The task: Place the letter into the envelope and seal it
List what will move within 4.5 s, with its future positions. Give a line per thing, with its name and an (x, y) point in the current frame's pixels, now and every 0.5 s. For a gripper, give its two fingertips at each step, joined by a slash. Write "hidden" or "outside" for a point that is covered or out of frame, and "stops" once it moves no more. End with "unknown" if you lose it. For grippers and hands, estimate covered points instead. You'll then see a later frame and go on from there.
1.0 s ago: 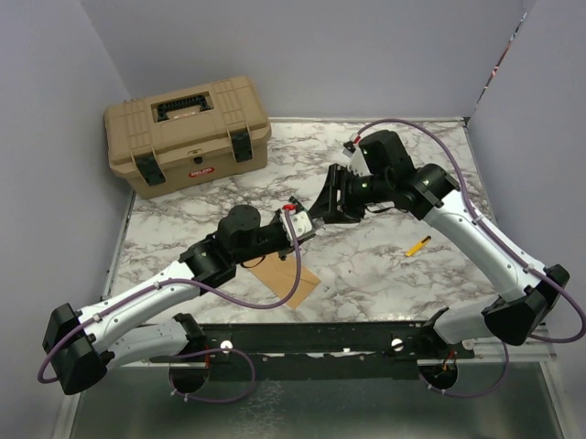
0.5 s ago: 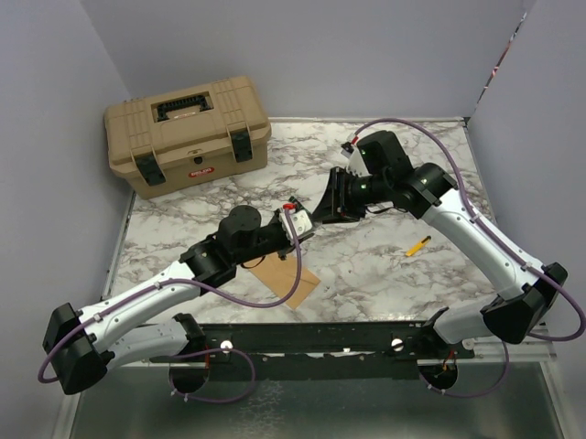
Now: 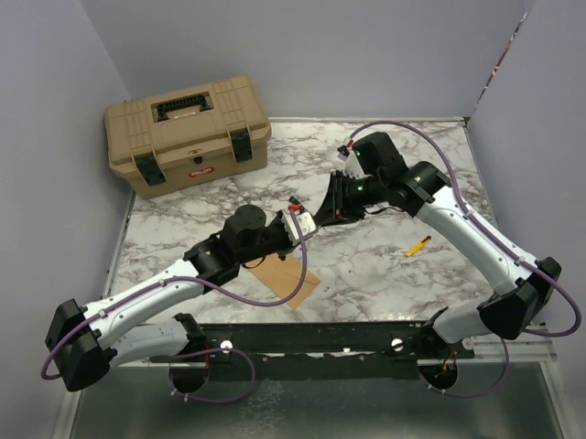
green and white glue stick: hidden hidden hidden hidden (295, 235) hidden hidden (311, 220) stops
robot's left gripper: (311, 230)/(313, 234) (308, 236)/(309, 240) (306, 242)/(307, 245) (302, 239)/(304, 243) (293, 234)/(296, 235) (288, 226)/(291, 225) (299, 226)/(302, 224) (295, 229)/(309, 219) (254, 194)/(285, 183) (154, 206)/(191, 191)
robot's right gripper: (315, 223)/(319, 224) (312, 235)/(315, 236) (310, 238)/(314, 240) (296, 201)/(316, 208) (324, 199)/(347, 209) (338, 216)/(359, 228) (350, 220)/(372, 232) (359, 223)/(385, 234) (377, 218)/(412, 232) (410, 204)/(447, 220)

